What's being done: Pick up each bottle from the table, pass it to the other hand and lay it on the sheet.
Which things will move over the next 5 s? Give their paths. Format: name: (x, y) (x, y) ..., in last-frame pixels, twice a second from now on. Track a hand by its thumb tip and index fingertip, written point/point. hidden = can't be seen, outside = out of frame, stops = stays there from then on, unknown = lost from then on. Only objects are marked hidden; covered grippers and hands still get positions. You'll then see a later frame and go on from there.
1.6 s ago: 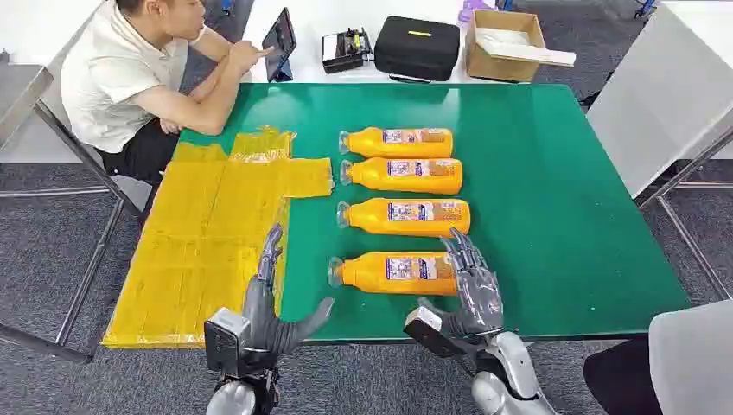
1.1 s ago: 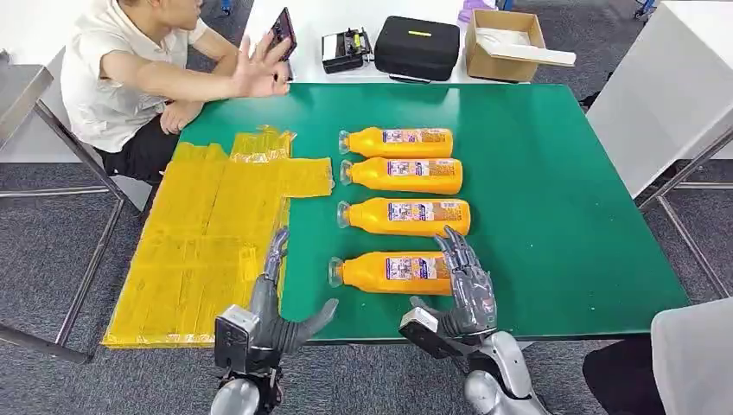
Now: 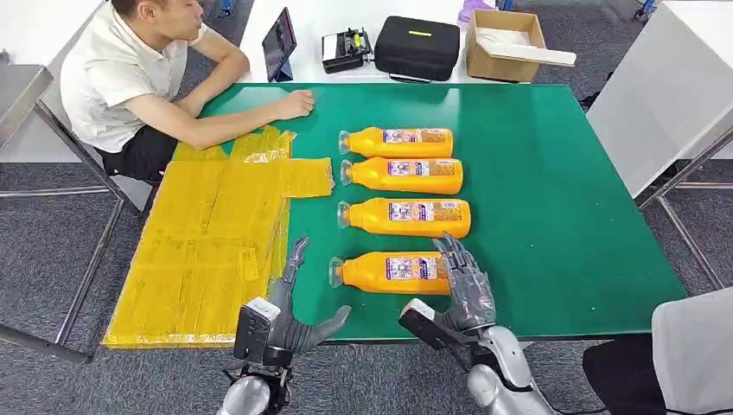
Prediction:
orange detergent bottle: (401, 273) (401, 273) (402, 273) (404, 274) (404, 265) (404, 262) (408, 258) (406, 257) (401, 253) (393, 244) (377, 238)
left robot hand: (348, 307)/(306, 237) (352, 307)/(310, 236) (356, 306)/(315, 235) (360, 307)/(320, 235) (366, 308)/(328, 234) (370, 307)/(333, 232) (362, 293)/(318, 223) (353, 285)/(303, 219) (343, 287)/(293, 227) (331, 299)/(291, 252) (328, 307)/(293, 268)
right robot hand: (410, 303)/(435, 238) (407, 298)/(430, 236) (409, 294)/(427, 235) (416, 289)/(428, 236) (424, 283)/(430, 238) (430, 280)/(431, 239) (435, 285)/(439, 238) (436, 290)/(439, 241) (431, 290)/(435, 241) (422, 284)/(429, 235) (405, 282)/(413, 231)

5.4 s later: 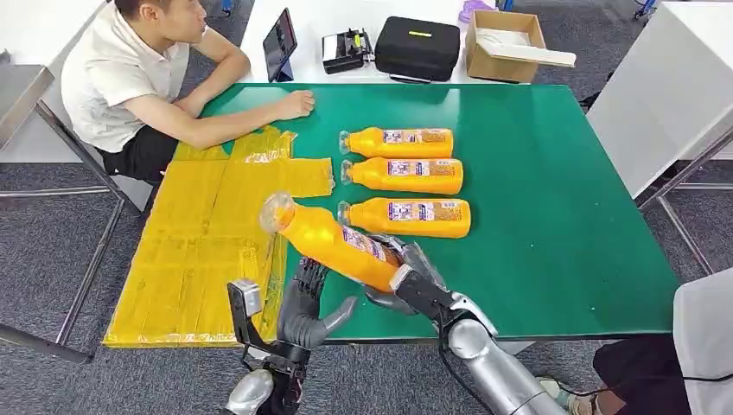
orange detergent bottle: (337, 245) (302, 244) (285, 261) (278, 263) (274, 258) (273, 251) (254, 253) (242, 256) (242, 254) stops
left robot hand: (354, 299)/(313, 252) (341, 288)/(297, 248) (331, 278)/(293, 238) (321, 275)/(294, 235) (311, 273)/(284, 233) (298, 275)/(266, 224) (264, 276)/(249, 226) (245, 274)/(243, 229) (248, 271)/(245, 228) (252, 267)/(251, 225) (256, 264)/(257, 222)
right robot hand: (366, 290)/(370, 236) (345, 296)/(341, 230) (326, 305)/(321, 244) (321, 313)/(322, 247) (331, 324)/(334, 253) (347, 327)/(347, 273) (361, 319)/(358, 268) (367, 311)/(362, 258) (368, 310)/(363, 255) (371, 310)/(366, 254) (373, 310)/(369, 253)
operator's hand: outside outside outside outside outside (689, 120)/(670, 134) (672, 122)/(651, 137) (643, 131)/(625, 148) (622, 142)/(606, 159) outside outside

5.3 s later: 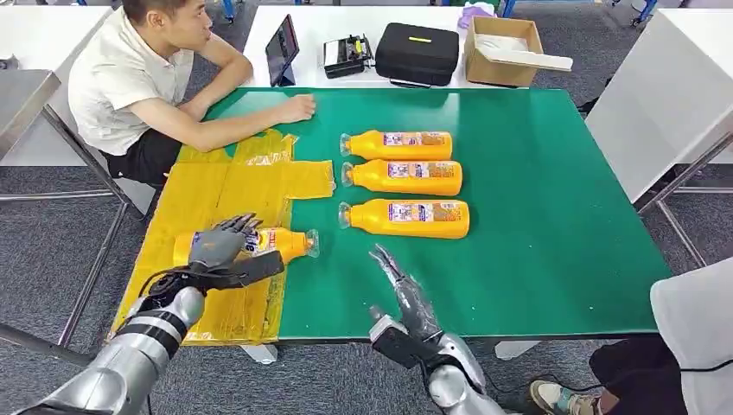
orange detergent bottle: (244, 248) (249, 256) (254, 264) (254, 264) (254, 264) (254, 264) (246, 184) (241, 147) (240, 142) stops
orange detergent bottle: (405, 217) (405, 217) (405, 217) (424, 235) (437, 249) (424, 245) (418, 238) (422, 234) (412, 234) (399, 233) (382, 232)
left robot hand: (259, 261)/(260, 220) (283, 278)/(275, 225) (307, 295)/(290, 230) (336, 312)/(301, 235) (357, 320)/(317, 239) (368, 322)/(333, 239) (373, 323)/(340, 240) (378, 328)/(347, 242) (360, 314)/(322, 240) (336, 296)/(289, 238) (322, 282)/(268, 236)
right robot hand: (374, 310)/(371, 252) (403, 299)/(411, 242) (432, 289)/(451, 233) (458, 274)/(481, 224) (460, 269)/(481, 225) (442, 264)/(461, 220) (436, 256)/(451, 216) (440, 253)/(455, 216) (434, 260)/(447, 219) (425, 270)/(435, 223) (413, 278)/(421, 225)
person's left-in-image hand (own right): (307, 104)/(315, 103) (306, 102)/(314, 101) (306, 100)/(314, 99) (353, 212)/(365, 199) (369, 243)/(380, 221) (322, 244)/(314, 254) (285, 168)/(275, 191) (272, 102)/(283, 109) (288, 93)/(302, 94) (311, 95)/(321, 94) (329, 97)/(337, 95)
person's right-in-image hand (own left): outside outside outside outside outside (181, 119)/(188, 135) (172, 114)/(174, 129) (168, 121)/(172, 134) stops

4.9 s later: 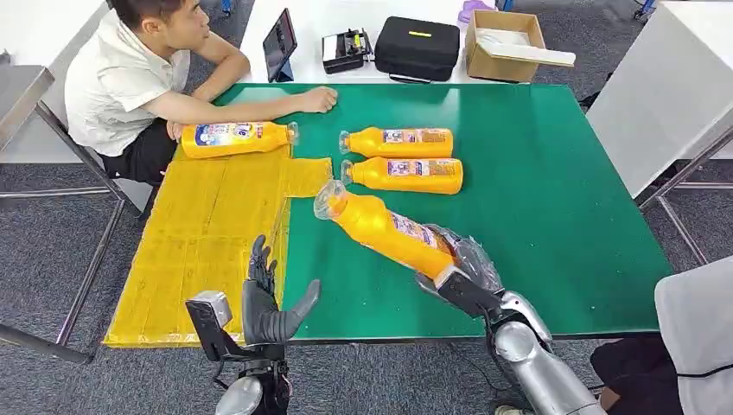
orange detergent bottle: (388, 233) (359, 229) (341, 221) (333, 217) (316, 226) (299, 234) (285, 241) (285, 241) (292, 242) (270, 242) (242, 241)
left robot hand: (317, 281)/(262, 236) (339, 286)/(293, 237) (357, 291)/(315, 234) (357, 289)/(314, 229) (341, 277)/(298, 227) (326, 264)/(282, 225) (292, 239)/(259, 201) (283, 233)/(257, 195) (295, 236)/(267, 197) (287, 245)/(265, 201) (273, 255)/(260, 206)
right robot hand: (418, 279)/(426, 226) (392, 276)/(401, 223) (374, 271)/(385, 217) (367, 267)/(378, 213) (355, 274)/(363, 219) (343, 281)/(348, 225) (328, 286)/(334, 229) (328, 287)/(335, 229) (331, 290)/(340, 224) (367, 279)/(383, 214) (411, 263)/(436, 201)

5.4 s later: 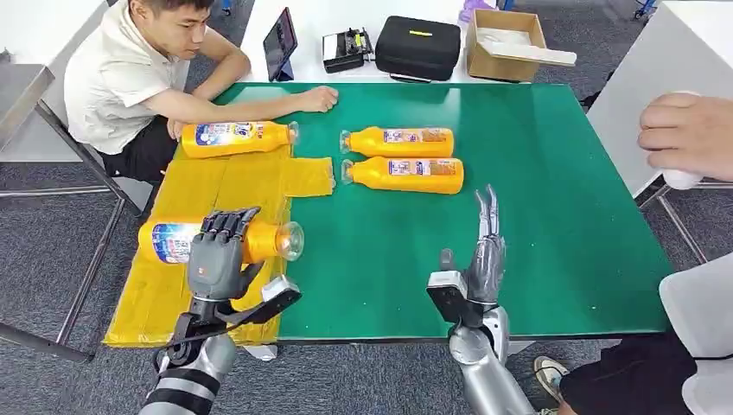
orange detergent bottle: (403, 175) (403, 175) (403, 175) (403, 175) (403, 175) (403, 175) (409, 187) (419, 236) (423, 258) (423, 254) (424, 251)
left robot hand: (262, 263)/(257, 210) (263, 259)/(257, 212) (263, 255)/(258, 214) (275, 256)/(273, 219) (286, 257)/(287, 224) (303, 263)/(286, 209) (309, 278)/(263, 225) (308, 300)/(259, 247) (319, 308)/(274, 248) (332, 310)/(290, 248) (344, 313)/(306, 249)
right robot hand: (447, 251)/(478, 191) (448, 250)/(479, 191) (449, 250)/(480, 190) (451, 250)/(481, 190) (454, 250)/(482, 190) (467, 255)/(496, 194) (480, 265)/(498, 218) (464, 271)/(489, 227) (445, 271)/(474, 222) (429, 271)/(456, 219) (413, 271)/(439, 216)
person's left-in-image hand (own right): (330, 97)/(338, 95) (331, 98)/(339, 96) (332, 99)/(340, 96) (332, 99)/(340, 96) (331, 99)/(339, 96) (330, 80)/(337, 78) (353, 143)/(363, 134) (367, 217)/(380, 209) (368, 230)/(375, 232) (367, 230)/(365, 239) (366, 230)/(355, 247)
operator's hand: (662, 101)/(643, 117) (661, 115)/(644, 132) (661, 128)/(645, 147) outside outside outside outside outside outside outside outside

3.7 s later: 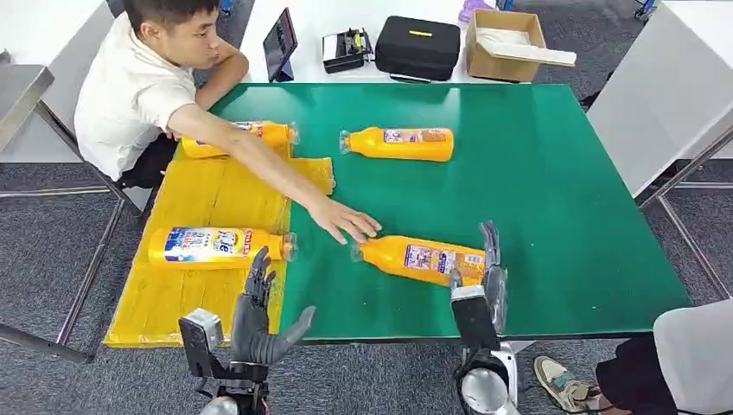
orange detergent bottle: (220, 248) (220, 248) (220, 248) (220, 242) (223, 213) (225, 185) (227, 171) stops
orange detergent bottle: (423, 260) (423, 257) (423, 253) (424, 250) (423, 250) (423, 250) (422, 249) (421, 247) (421, 245) (421, 244) (419, 239)
left robot hand: (312, 307)/(265, 248) (324, 309)/(281, 248) (337, 311)/(296, 248) (348, 315)/(310, 250) (350, 323)/(315, 256) (353, 329)/(318, 260) (355, 326)/(320, 256) (359, 328)/(325, 257) (361, 330)/(329, 259) (363, 332)/(332, 260) (359, 327)/(327, 256)
right robot hand: (455, 271)/(484, 224) (439, 271)/(467, 221) (423, 271)/(449, 218) (413, 271)/(438, 216) (429, 271)/(454, 218) (442, 270)/(469, 220) (445, 267)/(472, 218) (440, 265)/(467, 215) (438, 265)/(461, 217) (438, 265)/(456, 221) (438, 266)/(452, 223)
person's left-in-image hand (own right): (369, 230)/(381, 227) (368, 230)/(371, 235) (366, 230)/(361, 243) (357, 226)/(345, 244) (314, 204)/(307, 223) (280, 178)/(276, 199) (278, 157)/(277, 180) (307, 121)/(312, 130) (328, 100)/(336, 99) stops

